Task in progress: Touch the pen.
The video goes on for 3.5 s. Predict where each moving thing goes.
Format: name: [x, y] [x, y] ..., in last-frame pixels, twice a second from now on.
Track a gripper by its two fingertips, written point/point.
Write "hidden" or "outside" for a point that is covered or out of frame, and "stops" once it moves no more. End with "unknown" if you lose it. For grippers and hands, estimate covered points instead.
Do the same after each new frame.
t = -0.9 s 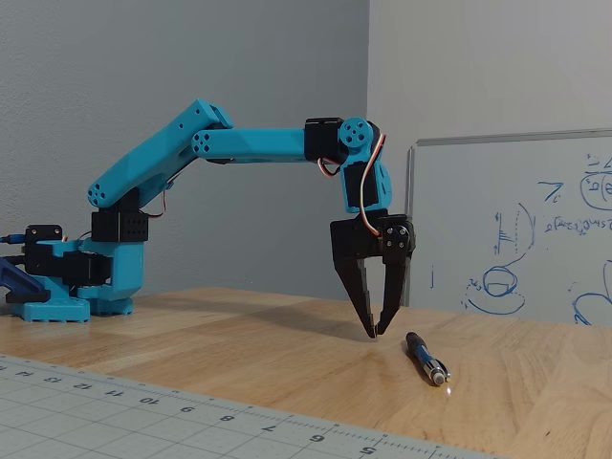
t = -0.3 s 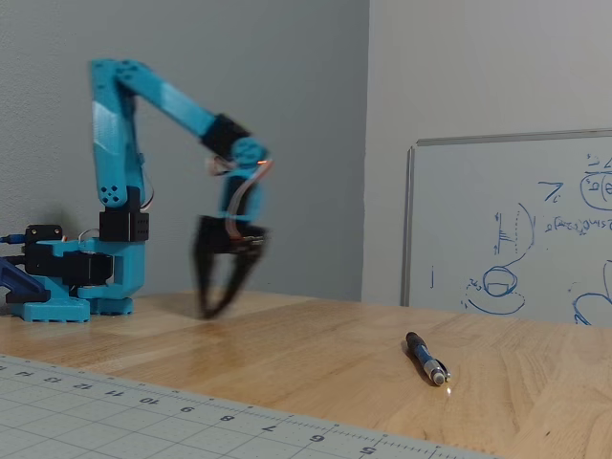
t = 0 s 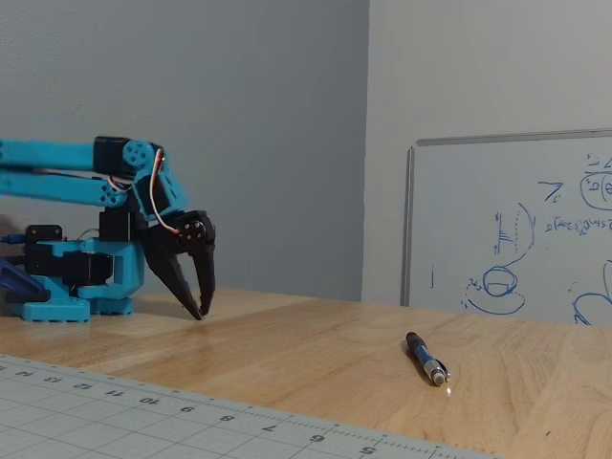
black robot gripper: [200, 319]/[205, 315] [208, 316]/[213, 310] [247, 263]/[252, 258] [325, 288]/[331, 283] [403, 313]/[409, 307] [418, 330]/[424, 324] [423, 339]/[429, 333] [417, 338]/[424, 332]

